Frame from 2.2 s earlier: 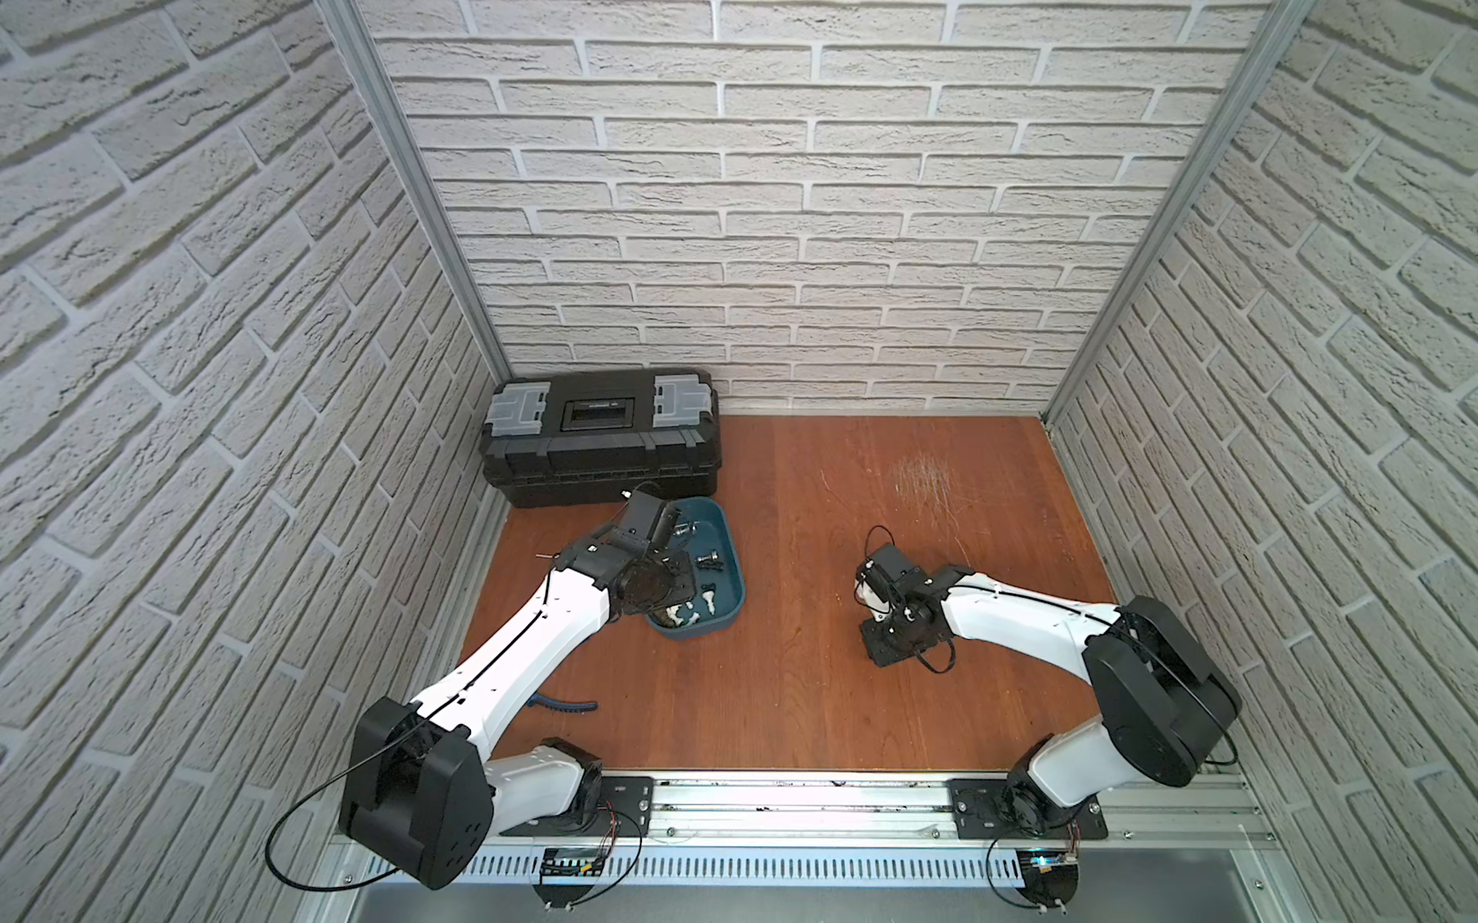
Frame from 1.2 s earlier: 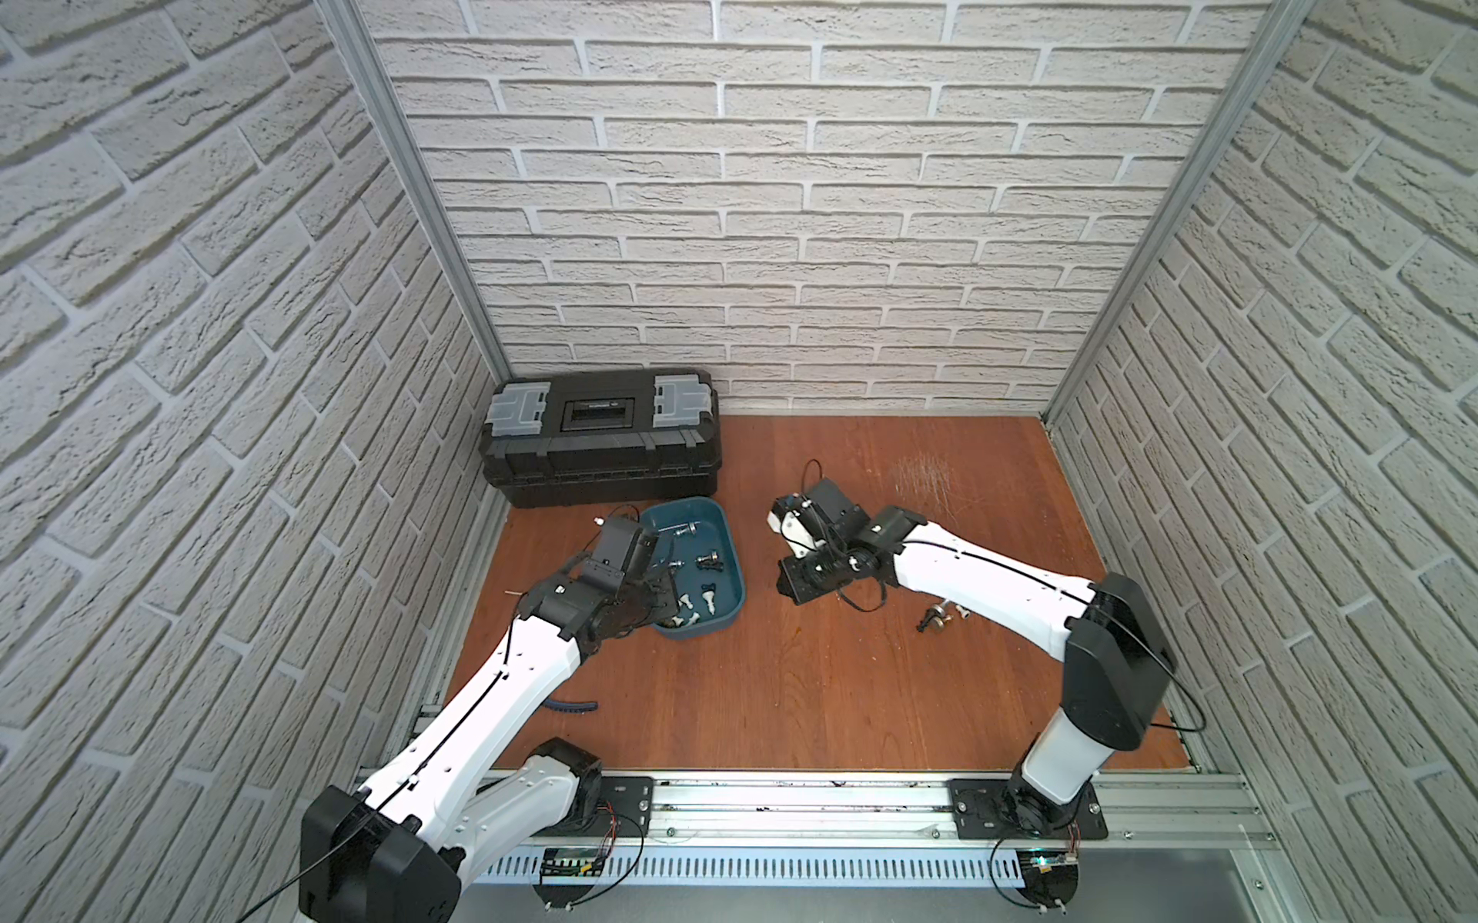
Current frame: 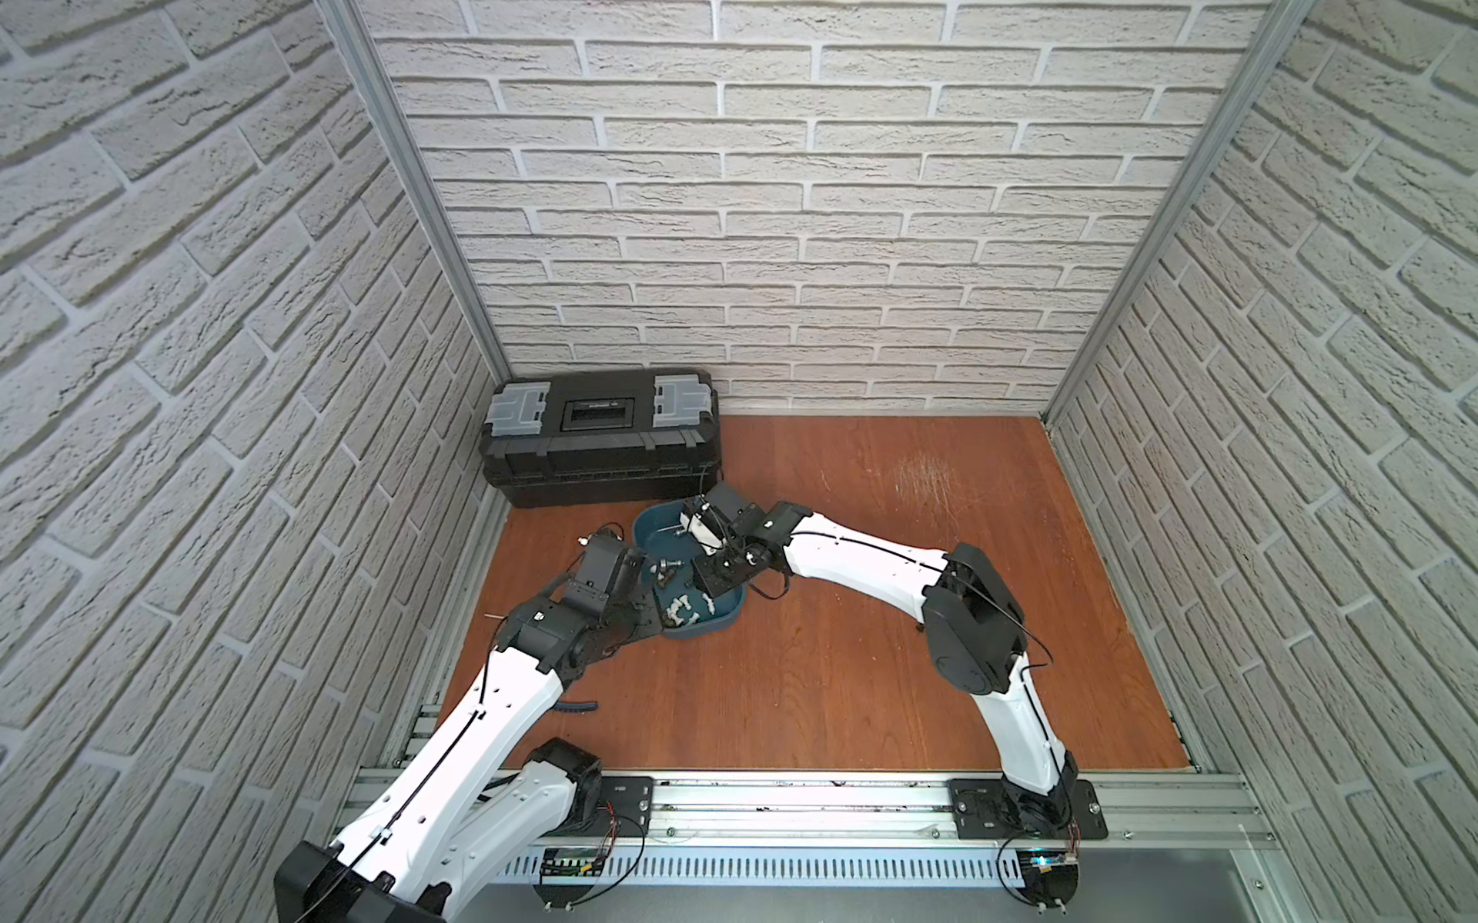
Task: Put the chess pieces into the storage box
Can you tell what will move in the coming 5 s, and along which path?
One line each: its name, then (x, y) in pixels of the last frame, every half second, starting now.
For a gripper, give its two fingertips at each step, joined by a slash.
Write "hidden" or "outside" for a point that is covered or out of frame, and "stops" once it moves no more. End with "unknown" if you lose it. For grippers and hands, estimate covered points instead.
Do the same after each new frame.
robot's left gripper: (634, 616)/(654, 607) (680, 597)/(700, 594) (804, 570)/(821, 575) (842, 584)/(858, 588) (900, 604)/(916, 611) (900, 613)/(917, 622) (903, 618)/(921, 628) (898, 618)/(914, 626) (899, 619)/(916, 628) (903, 622)/(911, 626) (885, 624)/(892, 626)
robot's right gripper: (698, 583)/(713, 575) (816, 543)/(833, 540) (948, 580)/(968, 585) (945, 584)/(960, 591) (935, 598)/(949, 607) (933, 599)/(938, 603) (923, 595)/(927, 599) stops

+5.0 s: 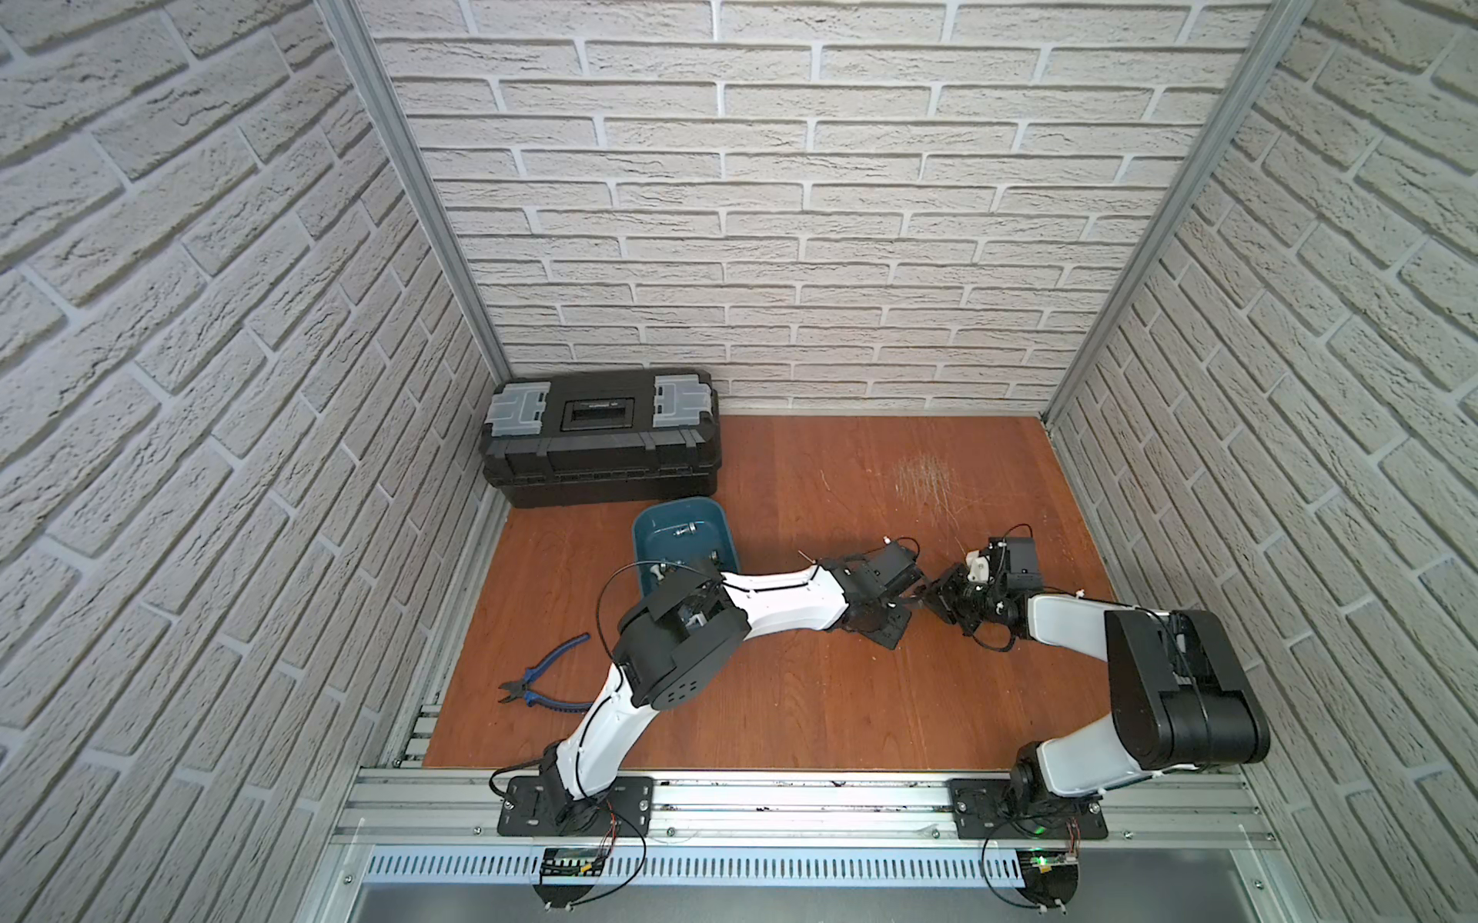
small silver chess piece: (919, 595) (915, 598) (915, 598) (916, 599) (924, 602) hidden hidden (919, 561) hidden hidden hidden
robot's left gripper: (885, 624)/(892, 626) (854, 558)/(860, 560) (702, 560)/(709, 560) (678, 568)/(696, 565) (680, 557)/(700, 554) (681, 576)/(702, 572) (678, 581)/(698, 577) stops
robot's right gripper: (917, 593)/(919, 597) (921, 596)/(930, 610) (940, 577)/(953, 588) (963, 591)/(986, 605) (969, 598)/(990, 610) (935, 610)/(960, 623) (931, 600)/(956, 610) (922, 572)/(945, 581) (912, 562)/(936, 568) (928, 555)/(955, 558) (936, 544)/(963, 546)

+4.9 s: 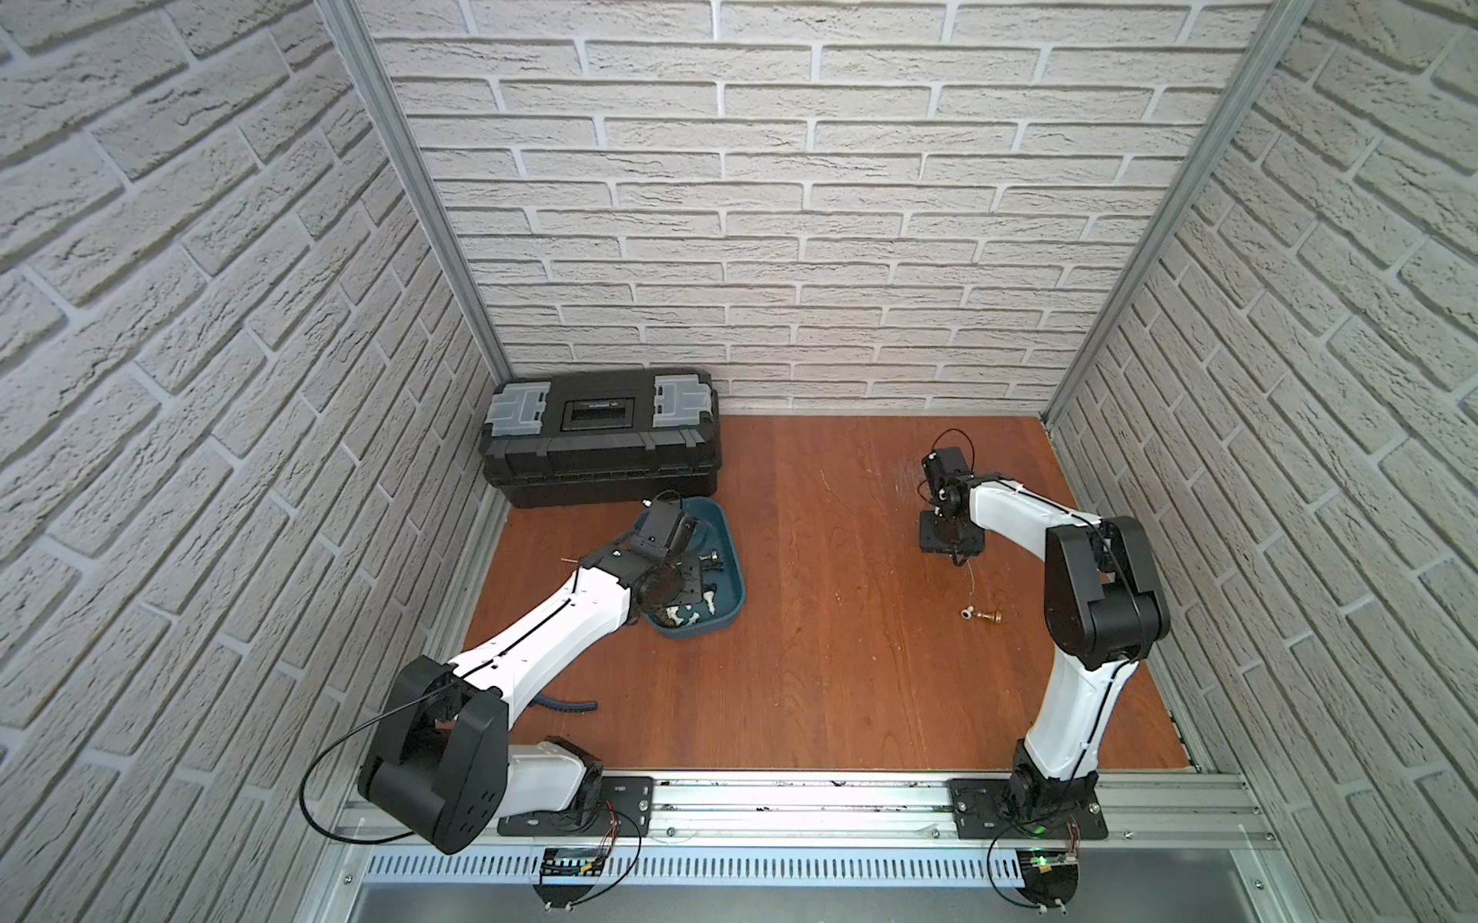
robot's left gripper: (672, 588)/(693, 584) (671, 586)/(692, 581) (673, 590)/(694, 585) (673, 590)/(694, 585) (671, 593)/(692, 588) (671, 593)/(692, 588) (662, 591)/(683, 585) (622, 595)/(643, 587) (611, 608)/(633, 599) (607, 615)/(629, 606) (643, 607)/(664, 601)
robot's right gripper: (934, 544)/(961, 546) (946, 539)/(973, 543) (955, 541)/(980, 548) (946, 540)/(967, 548) (946, 535)/(966, 542) (950, 538)/(963, 542) (947, 540)/(960, 544) (787, 520)/(800, 518) (693, 554)/(705, 548) (678, 544)/(698, 533) (823, 526)/(847, 522)

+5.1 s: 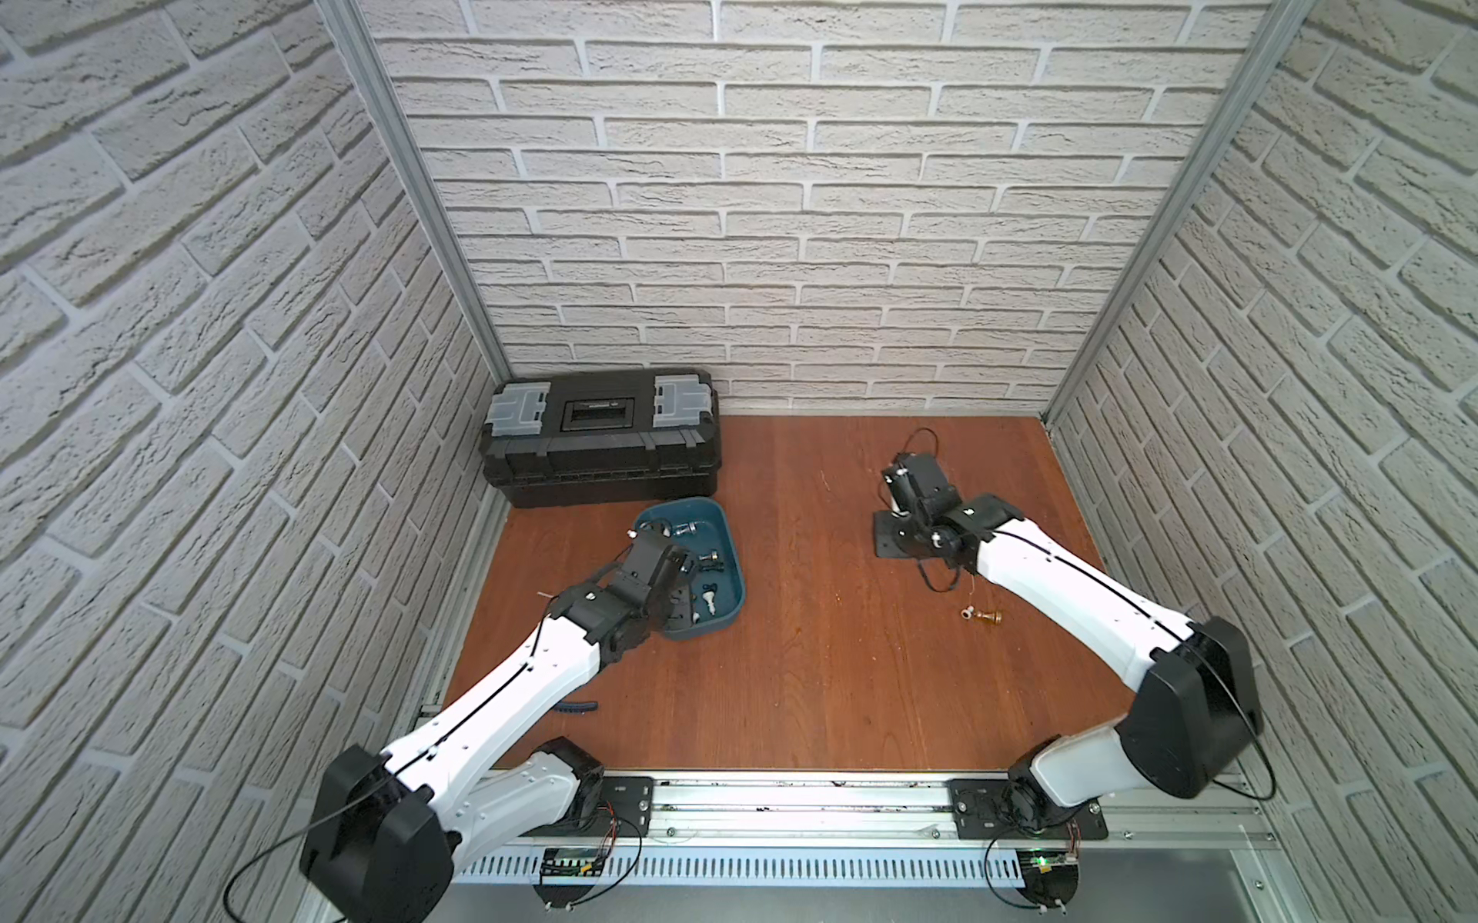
gold chess piece: (986, 616) (986, 616) (986, 616) (986, 617) (986, 623) (986, 630) (986, 646) (975, 655) (963, 657) stops
robot's left gripper: (662, 601)/(683, 597) (758, 565)/(778, 567) (767, 571)/(787, 574) (766, 572)/(786, 575) (760, 579)/(780, 581) (754, 584)/(774, 586) (751, 587)/(771, 589) (752, 586)/(772, 587) (752, 593)/(772, 594) (752, 593)/(772, 594) (739, 585)/(759, 585)
robot's right gripper: (874, 535)/(899, 535) (983, 592)/(1008, 608) (987, 600)/(1007, 620) (990, 610)/(1006, 628) (992, 611)/(1005, 627) (988, 621)/(1007, 645) (990, 624)/(1004, 644) (976, 624)/(998, 643) (954, 645)/(974, 655) (957, 656)/(964, 659) (931, 635)/(938, 638)

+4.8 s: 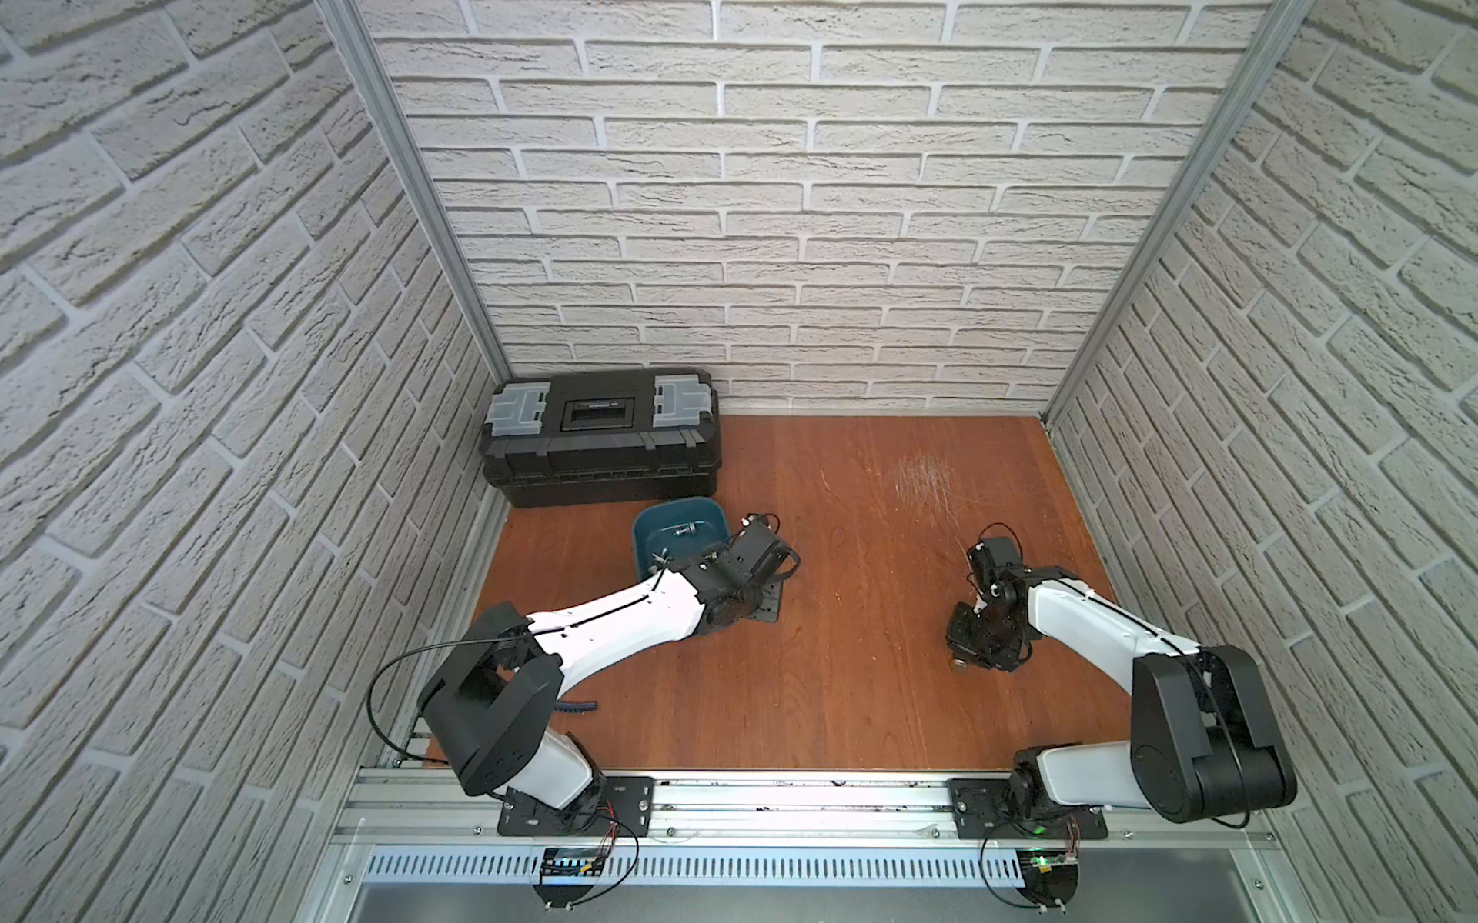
gold chess piece: (963, 660) hidden hidden (707, 609) hidden hidden hidden hidden (707, 609) (707, 609) hidden
robot's left gripper: (751, 593)/(770, 594) (687, 573)/(707, 569) (613, 604)/(633, 594) (630, 609)/(650, 600) (801, 550)/(823, 552) (919, 575)/(939, 582) (950, 593)/(969, 602) (958, 604)/(975, 613) (963, 609)/(982, 620) (961, 603)/(975, 612) (964, 604)/(972, 609)
robot's right gripper: (955, 654)/(962, 658) (815, 559)/(822, 560) (698, 579)/(704, 577) (728, 559)/(745, 553) (933, 543)/(955, 547) (1009, 550)/(1031, 562) (1025, 561)/(1046, 575) (1052, 547)/(1075, 562) stops

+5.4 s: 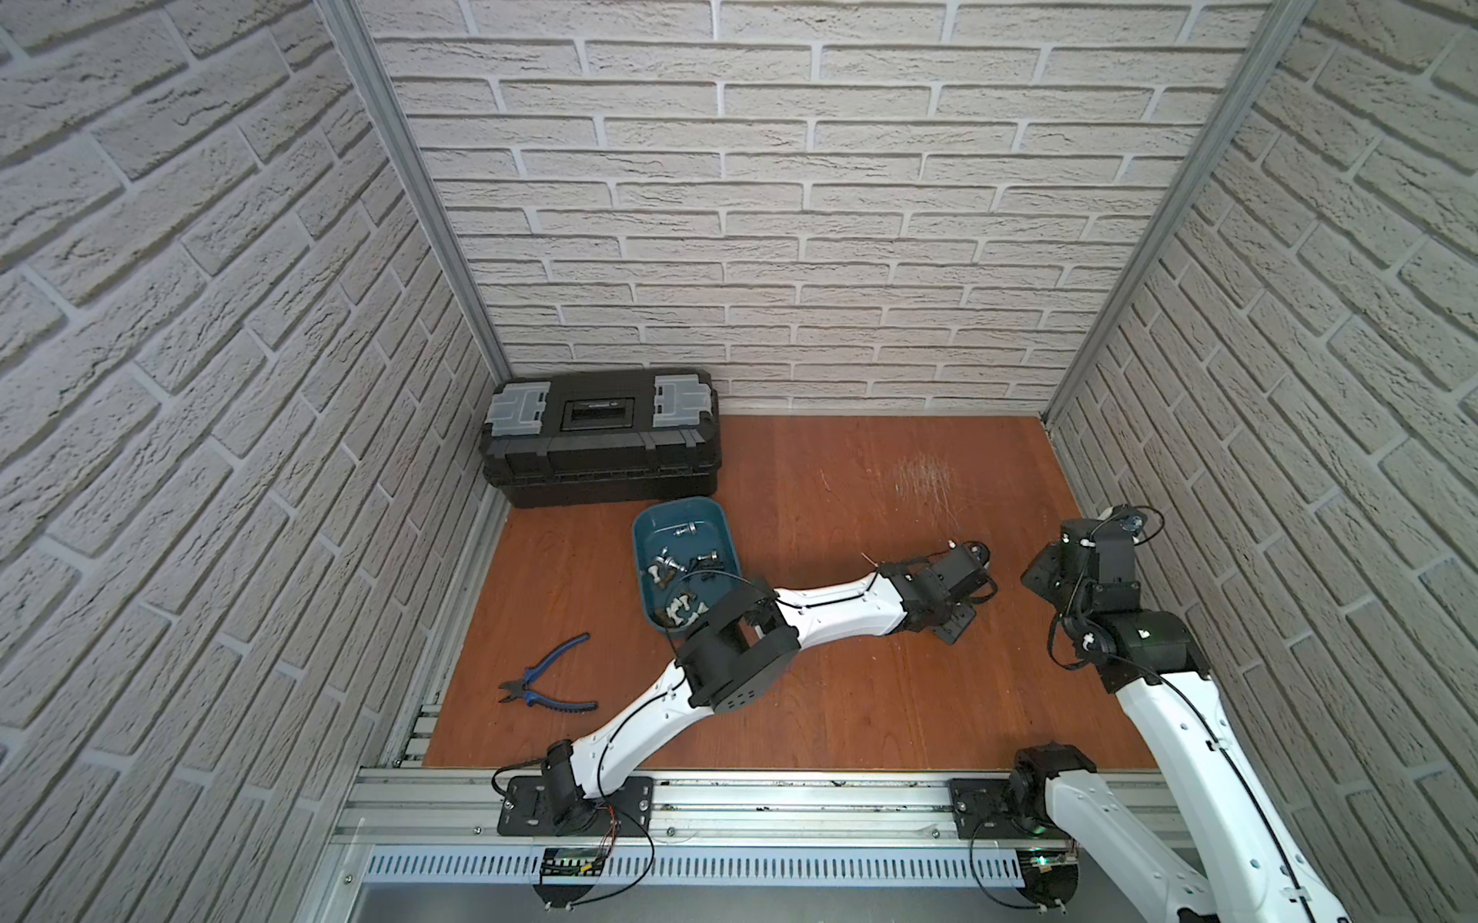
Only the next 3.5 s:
robot's left gripper: (949, 608)/(957, 613) (819, 550)/(829, 553) (687, 548)/(696, 547) (683, 536)/(705, 534) (565, 574)/(589, 563) (553, 559)/(577, 551) (576, 545)/(599, 541) (580, 538)/(603, 535)
robot's right gripper: (1049, 554)/(1071, 569) (999, 546)/(1017, 557) (928, 562)/(946, 568) (934, 550)/(956, 555) (971, 537)/(992, 540) (961, 534)/(980, 534) (943, 543)/(962, 541) (931, 537)/(983, 532)

